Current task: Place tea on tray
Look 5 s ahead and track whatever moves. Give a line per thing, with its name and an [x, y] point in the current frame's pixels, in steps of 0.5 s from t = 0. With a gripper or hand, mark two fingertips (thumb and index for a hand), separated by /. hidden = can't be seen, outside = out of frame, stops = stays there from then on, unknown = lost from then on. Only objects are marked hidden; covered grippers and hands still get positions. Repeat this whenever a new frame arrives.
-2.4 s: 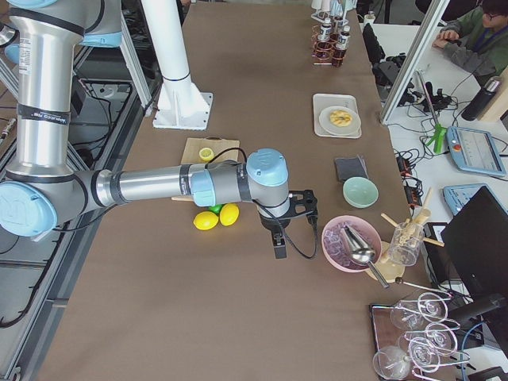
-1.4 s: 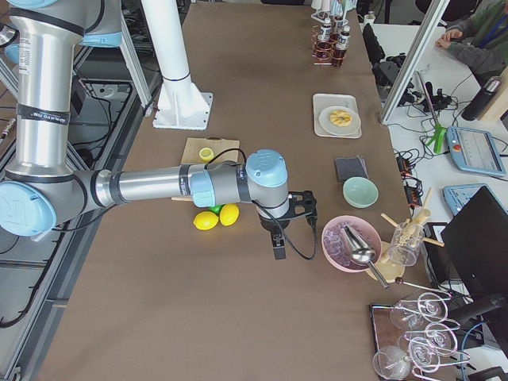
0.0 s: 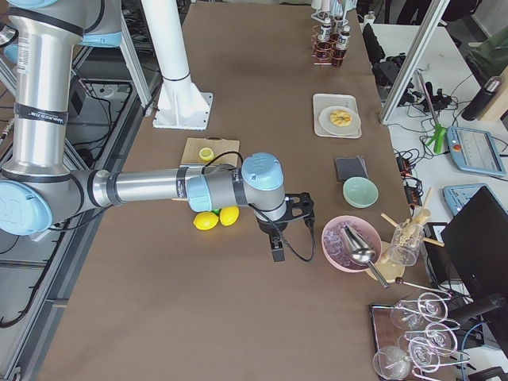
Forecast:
robot's left gripper: outside outside [307, 2]/[306, 6] [318, 3]/[318, 9] [323, 11]/[323, 19] [326, 15]/[326, 23] [328, 17]/[327, 25] [326, 21]/[326, 27] stops

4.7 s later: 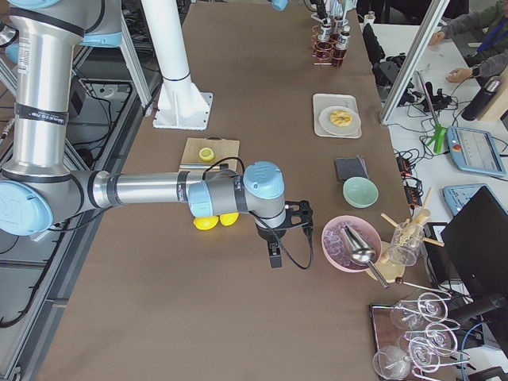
dark tea bottle with white cap: [324, 36] [324, 36] [324, 36] [324, 36] [324, 36] [324, 33] [323, 28] [322, 22] [322, 15] [315, 20] [307, 26]
green-handled reacher tool: [431, 111] [430, 106] [429, 101] [442, 67] [457, 28] [450, 20] [439, 26] [430, 34] [420, 41] [417, 43] [416, 44]
hand on the left: [434, 43]/[429, 44] [433, 43]/[428, 45] [433, 43]/[427, 45] [442, 28]/[435, 31] [452, 12]/[445, 15] [450, 8]/[446, 8] [439, 14]/[436, 14] [426, 22]/[423, 24] [413, 30]/[410, 34] [410, 32]/[407, 37] [409, 32]/[406, 38]
hand on the right: [451, 72]/[445, 78] [440, 70]/[434, 76] [428, 68]/[423, 73] [441, 49]/[436, 53] [458, 28]/[451, 31] [454, 27]/[448, 29] [445, 32]/[440, 35] [437, 39]/[432, 42] [429, 45]/[424, 49] [427, 47]/[422, 52] [426, 49]/[422, 53]
robot's left gripper: [326, 22]/[326, 26] [326, 21]/[326, 26] [327, 22]/[326, 26] [328, 21]/[328, 25] [328, 22]/[328, 25] [328, 21]/[328, 24] [329, 17]/[329, 20] [329, 8]/[328, 11] outside outside [314, 0]/[314, 2]

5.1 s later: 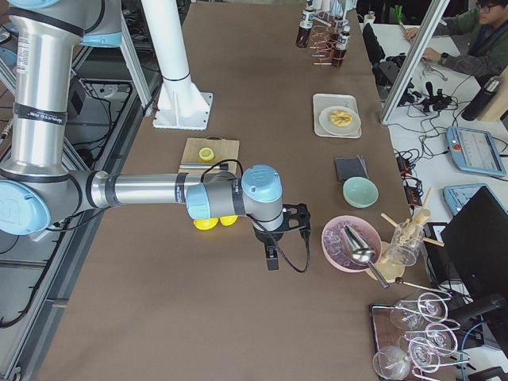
dark tea bottle with white cap: [305, 28] [290, 45] [281, 61] [279, 75] [277, 90] [276, 94] stops
robot's left gripper: [311, 6]/[310, 8] [294, 25]/[294, 29] [276, 48]/[276, 52] [276, 63]/[276, 67] [279, 71]/[279, 75] [279, 76]/[279, 81] [278, 78]/[278, 82] [277, 78]/[278, 83] [276, 73]/[277, 83] [277, 63]/[276, 75] [289, 41]/[286, 53]

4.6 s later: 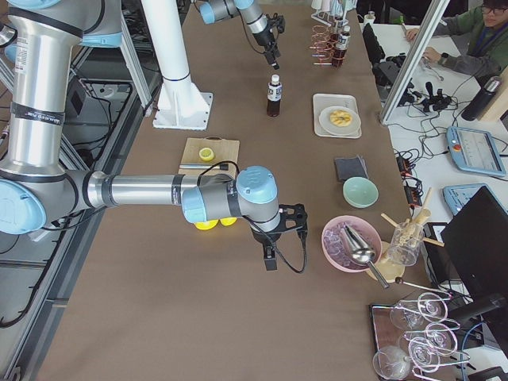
robot's left gripper: [278, 59]/[277, 70] [293, 34]/[289, 46] [307, 5]/[301, 17] outside/[302, 9] outside/[297, 6] stops
robot's right gripper: [271, 238]/[273, 266] [274, 235]/[275, 263] [293, 196]/[293, 222] [307, 130]/[304, 152] [295, 77]/[290, 96] [268, 58]/[264, 72] [265, 63]/[262, 75] [275, 67]/[273, 79] [278, 73]/[277, 84] stops

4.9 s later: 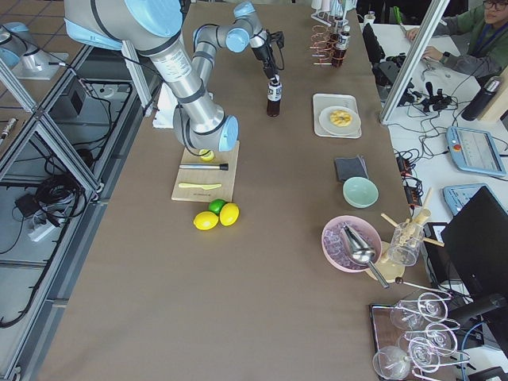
dark tea bottle with white cap: [274, 97] [274, 97] [274, 97] [274, 97] [275, 96] [278, 93] [290, 87] [309, 82] [330, 78] [337, 84] [336, 86]
robot's right gripper: [277, 75]/[276, 84] [278, 73]/[278, 81] [279, 74]/[279, 82] [279, 75]/[278, 83] [280, 78]/[279, 81] [282, 74]/[281, 78] [296, 68]/[295, 72] [320, 57]/[320, 61] [342, 61]/[341, 64] [348, 68]/[346, 72] [344, 69]/[342, 73]

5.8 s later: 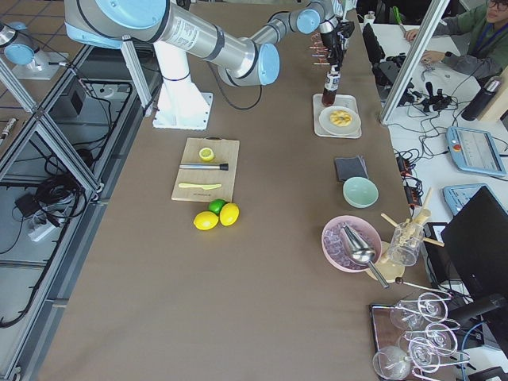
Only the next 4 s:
robot's left gripper: outside/[299, 4] outside/[300, 4] outside/[300, 4] outside/[299, 4] outside/[298, 5] outside/[294, 2] outside outside outside
robot's right gripper: [340, 68]/[338, 72] [339, 70]/[338, 74] [339, 71]/[337, 74] [340, 61]/[336, 70] [331, 47]/[329, 56] [318, 91]/[317, 103] [309, 149]/[312, 166] [282, 213]/[282, 236] [266, 243]/[263, 270]

